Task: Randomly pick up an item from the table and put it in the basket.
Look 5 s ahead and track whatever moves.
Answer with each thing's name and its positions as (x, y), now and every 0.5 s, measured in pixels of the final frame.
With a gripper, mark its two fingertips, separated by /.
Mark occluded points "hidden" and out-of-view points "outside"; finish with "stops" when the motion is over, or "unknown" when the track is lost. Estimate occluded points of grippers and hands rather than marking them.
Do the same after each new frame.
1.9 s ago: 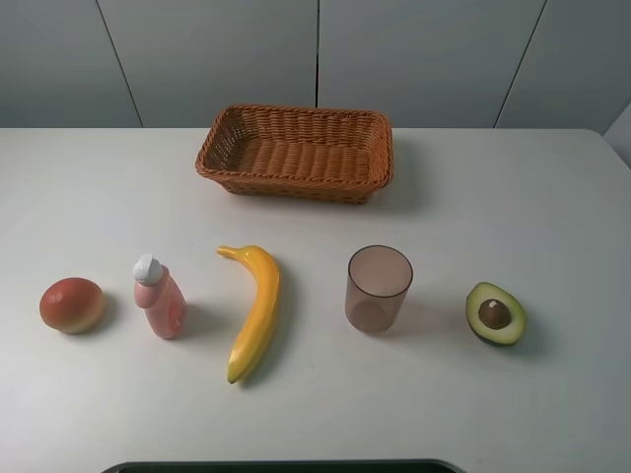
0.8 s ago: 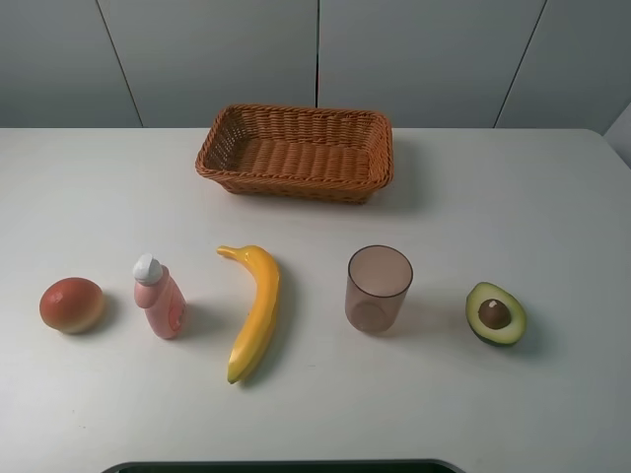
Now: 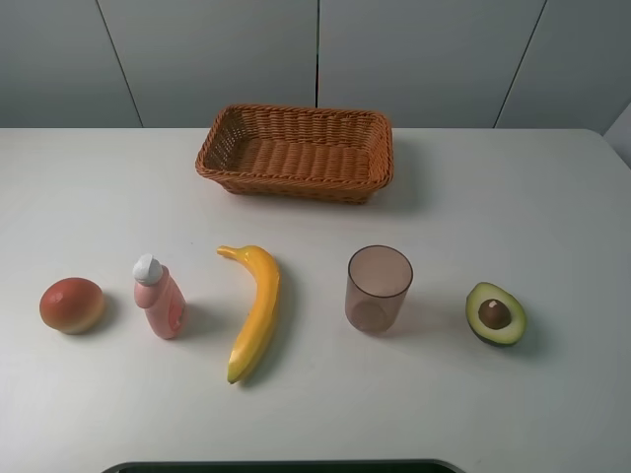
halved avocado with pit: (496, 313) (496, 313) (496, 313) (496, 313) (496, 313) (496, 313) (496, 313) (491, 263) (480, 167) (470, 71) (371, 72)
black robot gripper: outside outside outside outside (550, 238)/(626, 230) (494, 291)/(569, 287) (458, 327)/(534, 324) (450, 280)/(522, 276) (442, 181)/(511, 175) (434, 82)/(499, 74) (342, 84)/(395, 73)

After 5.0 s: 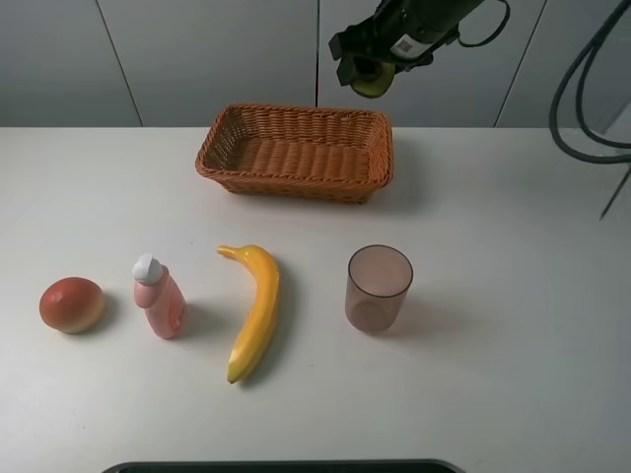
halved avocado with pit: (371, 72) (338, 155) (329, 160) stops
black robot gripper: (342, 84)/(395, 73) (316, 167)/(359, 156) (308, 166)/(361, 151) (356, 41)/(425, 17) outside outside outside outside outside outside outside

